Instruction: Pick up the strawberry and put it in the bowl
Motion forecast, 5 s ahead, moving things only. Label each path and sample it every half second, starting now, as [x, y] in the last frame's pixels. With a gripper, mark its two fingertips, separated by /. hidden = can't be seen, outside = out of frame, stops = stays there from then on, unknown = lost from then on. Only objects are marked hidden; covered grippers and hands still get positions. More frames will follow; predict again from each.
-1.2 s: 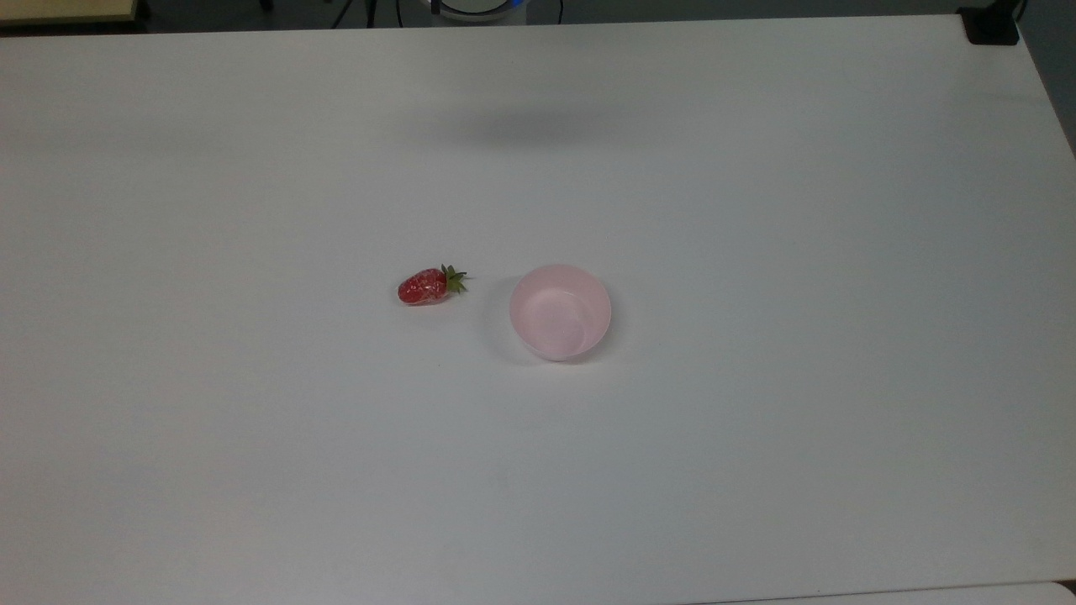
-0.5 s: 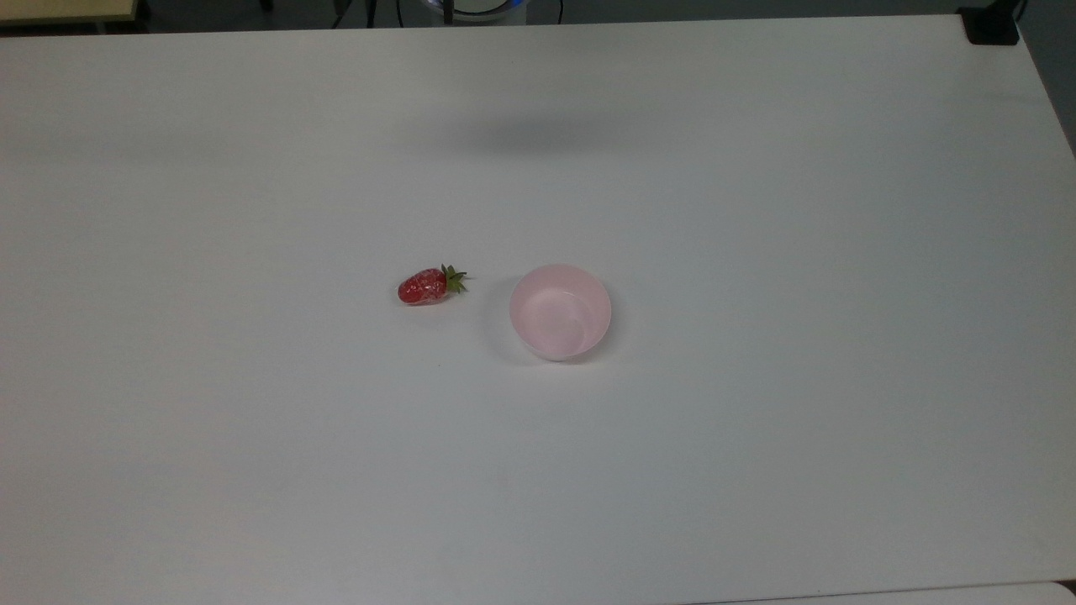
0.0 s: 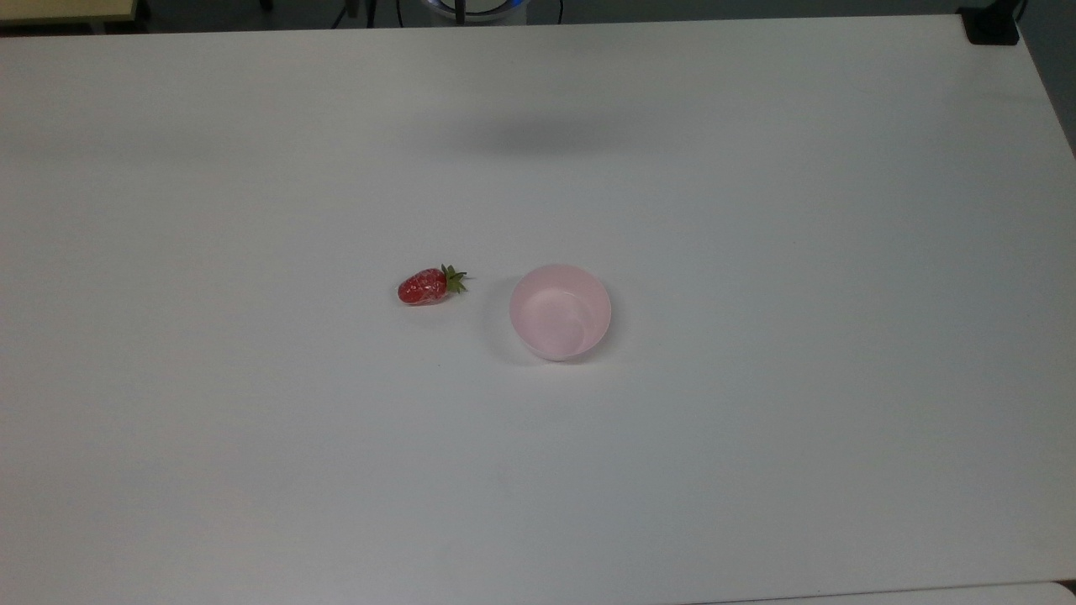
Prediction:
red strawberry: [432, 286] [432, 286] [432, 286] [432, 286] [432, 286] [433, 286] [438, 289] [488, 286] [535, 293] [549, 306] [557, 314]
gripper: [357, 14]/[455, 19] [364, 28]/[460, 33] [382, 116]/[459, 143] [400, 199]/[438, 255] [389, 233]/[417, 291] [416, 269]/[442, 318] [432, 285]/[446, 310] [480, 281]/[499, 304] [535, 281]/[562, 304] [514, 267]/[565, 310] [478, 152]/[553, 184]

